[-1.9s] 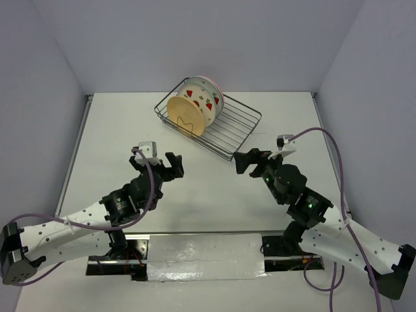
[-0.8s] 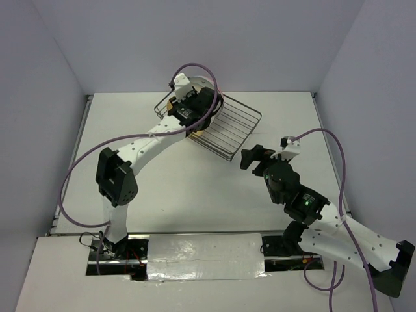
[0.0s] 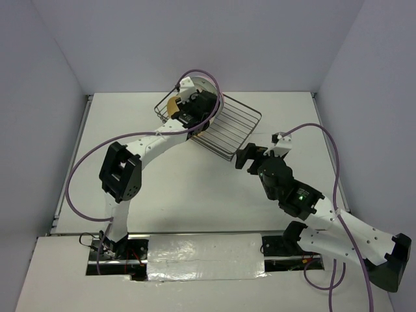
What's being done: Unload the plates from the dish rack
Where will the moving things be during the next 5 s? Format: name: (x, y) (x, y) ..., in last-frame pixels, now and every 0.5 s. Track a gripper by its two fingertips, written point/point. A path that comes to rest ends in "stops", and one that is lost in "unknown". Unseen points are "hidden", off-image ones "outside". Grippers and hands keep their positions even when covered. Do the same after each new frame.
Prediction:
yellow plate: (186, 116) (186, 116) (186, 116) (179, 103) (151, 98) (117, 135) (116, 162) (122, 169) stops
robot's left gripper: (186, 109)/(195, 105) (189, 106)/(196, 102) (194, 103)/(196, 102) (189, 98)/(191, 97) (172, 87)/(173, 87) (131, 118)/(131, 118) (132, 143)/(132, 143) (136, 152)/(138, 151) (134, 150)/(146, 143) (149, 140)/(168, 136) (161, 165)/(178, 165)
robot's right gripper: (238, 150)/(260, 153) (238, 150)/(260, 153) (238, 150)/(261, 153) (238, 151)/(260, 153) (237, 151)/(260, 153) (236, 151)/(258, 154) (233, 152)/(256, 153) (233, 151)/(256, 153) (232, 152)/(255, 152) (221, 124)/(238, 120) (214, 113)/(226, 108)

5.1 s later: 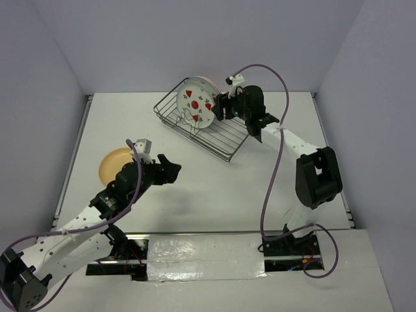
white watermelon-pattern plate: (196, 105) (196, 105) (196, 105) (196, 105) (195, 106) (192, 104) (194, 87) (196, 92) (190, 190) (189, 183) (184, 182)
robot's left gripper: (163, 164)/(179, 165) (161, 162)/(177, 163) (161, 163)/(176, 164) (161, 163)/(176, 164) (161, 164)/(176, 165) (160, 164)/(175, 164) (160, 164)/(175, 164) (155, 162)/(170, 162) (146, 162)/(162, 160) stops
robot's right gripper: (212, 109)/(224, 104) (207, 106)/(218, 101) (206, 105)/(216, 100) (208, 104)/(209, 104) (208, 105)/(209, 104) (204, 103)/(205, 102) (207, 87)/(209, 86) (212, 93)/(214, 93) (205, 187)/(207, 187) (204, 183)/(206, 183) (198, 186)/(200, 187)

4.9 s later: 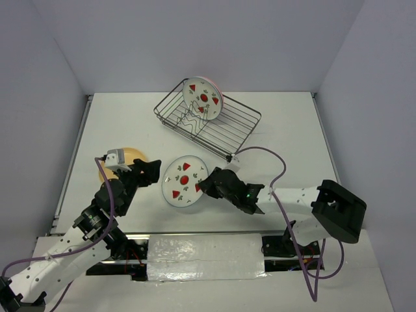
robot's left gripper: (144, 162)/(159, 160) (143, 162)/(159, 160) (143, 162)/(159, 160) (143, 162)/(159, 160) (144, 163)/(160, 161) (151, 165)/(167, 164) (160, 167)/(175, 168) (160, 165)/(174, 166) stops
robot's right gripper: (199, 184)/(201, 185) (195, 186)/(198, 187) (194, 182)/(201, 186) (200, 183)/(209, 189) (206, 181)/(217, 185) (220, 92)/(235, 87) (208, 81)/(218, 72) (210, 91)/(219, 84) (209, 92)/(217, 86) (208, 96)/(216, 91) (206, 96)/(213, 91)

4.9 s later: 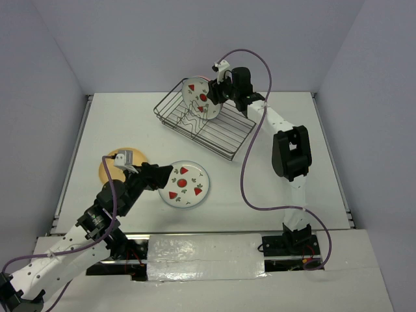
white watermelon-pattern plate: (202, 98) (200, 99) (199, 99) (198, 99) (198, 97) (199, 88) (199, 80) (199, 131) (192, 182) (185, 183) (182, 183)
robot's left gripper: (157, 165)/(171, 165) (157, 164)/(171, 165) (156, 164)/(171, 165) (156, 164)/(170, 165) (156, 165)/(171, 165) (156, 164)/(170, 165) (153, 164)/(168, 164) (145, 163)/(161, 162) (142, 164)/(158, 161) stops
robot's right gripper: (206, 96)/(214, 91) (208, 95)/(211, 93) (209, 94)/(211, 93) (207, 92)/(209, 91) (206, 90)/(208, 89) (207, 82)/(209, 80) (212, 66)/(214, 65) (203, 132)/(205, 131) (207, 175)/(209, 175) (200, 175)/(201, 175) (199, 177)/(201, 177)

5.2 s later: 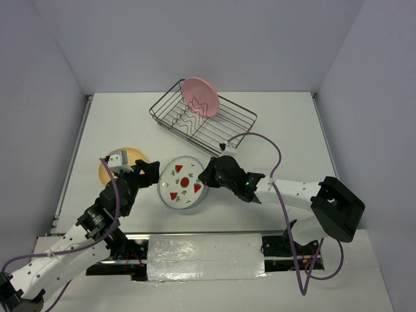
robot's left gripper: (142, 164)/(158, 161) (142, 164)/(158, 162) (143, 164)/(159, 162) (143, 164)/(160, 162) (144, 164)/(160, 163) (148, 165)/(166, 164) (154, 164)/(173, 165) stops
robot's right gripper: (199, 176)/(201, 176) (198, 177)/(208, 178) (200, 173)/(214, 176) (197, 175)/(211, 176) (200, 170)/(214, 168) (217, 88)/(231, 85) (205, 93)/(216, 87) (211, 91)/(218, 86) (210, 89)/(216, 86) (210, 90)/(215, 87) (213, 91)/(215, 90)

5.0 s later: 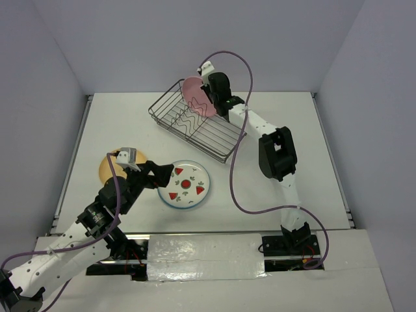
pink plate: (200, 97) (200, 96) (201, 96) (200, 93) (200, 88) (197, 77) (182, 80) (157, 117) (132, 154) (125, 167) (126, 168)
robot's left gripper: (154, 163)/(172, 164) (154, 163)/(172, 164) (156, 164)/(175, 165) (158, 163)/(176, 165) (159, 163)/(177, 166) (154, 162)/(173, 162) (110, 140)/(131, 131) (88, 155)/(111, 145) (92, 156)/(115, 147) (95, 157)/(118, 148) (105, 155)/(128, 148)
robot's right gripper: (213, 91)/(215, 90) (214, 89)/(215, 89) (216, 88)/(217, 87) (214, 84)/(216, 83) (218, 81)/(219, 81) (218, 72)/(220, 71) (187, 88)/(188, 88) (146, 160)/(148, 160) (140, 160)/(142, 160) (139, 161)/(148, 160) (150, 162)/(162, 159)

